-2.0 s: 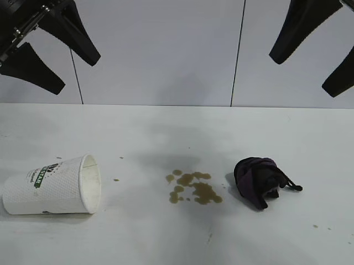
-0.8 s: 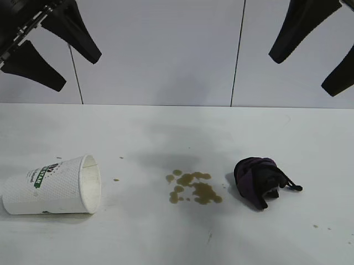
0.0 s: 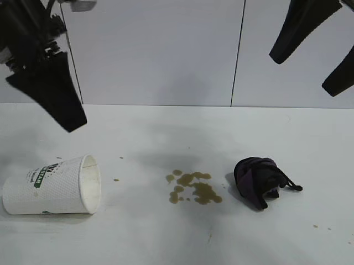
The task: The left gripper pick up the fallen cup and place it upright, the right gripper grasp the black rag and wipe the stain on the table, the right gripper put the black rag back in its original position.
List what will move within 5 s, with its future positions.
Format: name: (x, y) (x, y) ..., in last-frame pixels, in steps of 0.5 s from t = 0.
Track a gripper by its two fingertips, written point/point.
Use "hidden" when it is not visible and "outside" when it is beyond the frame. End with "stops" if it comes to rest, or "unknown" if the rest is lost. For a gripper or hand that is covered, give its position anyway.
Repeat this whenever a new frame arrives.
white paper coffee cup: (54, 187) (54, 187) (54, 187) (55, 186) (84, 146) (92, 78) (86, 102) (77, 145) (70, 148) (61, 150) (61, 150)
left gripper: (81, 120)/(76, 128) (76, 107)/(59, 156) (76, 142)/(62, 191) (78, 168)/(67, 208) (102, 128)/(100, 163) (102, 59)/(106, 69) (92, 84)/(99, 93) (84, 129)/(92, 144) (74, 133)/(87, 155) (53, 135)/(64, 160) outside
right gripper: (274, 59)/(327, 92) (273, 58)/(326, 89) (274, 58)/(326, 89) (274, 58)/(327, 89) (274, 58)/(326, 89) (274, 58)/(326, 88) (273, 57)/(325, 87) (272, 55)/(324, 85) stops

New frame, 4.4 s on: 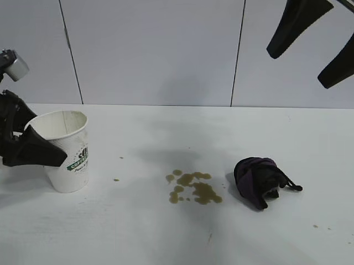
black and purple rag: (261, 181) (261, 181) (261, 181) (261, 181) (261, 181) (261, 181) (261, 181) (261, 181) (261, 181) (231, 176) (191, 170)
right gripper: (271, 54)/(322, 84) (271, 54)/(322, 84) (271, 54)/(322, 84) (271, 54)/(322, 83) (271, 55)/(322, 83) (272, 55)/(322, 84) (280, 64)/(330, 88) (267, 105)/(314, 117) (247, 156)/(290, 154) (216, 168)/(251, 163) (182, 167)/(206, 165)

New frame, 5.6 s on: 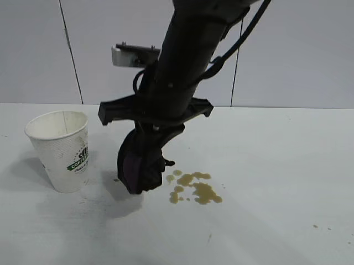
black and purple rag: (141, 162) (162, 178) (183, 194) (195, 205) (196, 212) (197, 218) (207, 222) (249, 194) (226, 179) (222, 173) (222, 172)
right gripper: (138, 166)/(149, 167) (158, 178)/(169, 179) (177, 191)/(188, 191) (188, 200)/(200, 200) (190, 205)/(201, 206) (191, 210)/(202, 211) (199, 212)/(211, 213) (242, 188)/(253, 187) (229, 169)/(245, 168) (246, 144)/(284, 136) outside

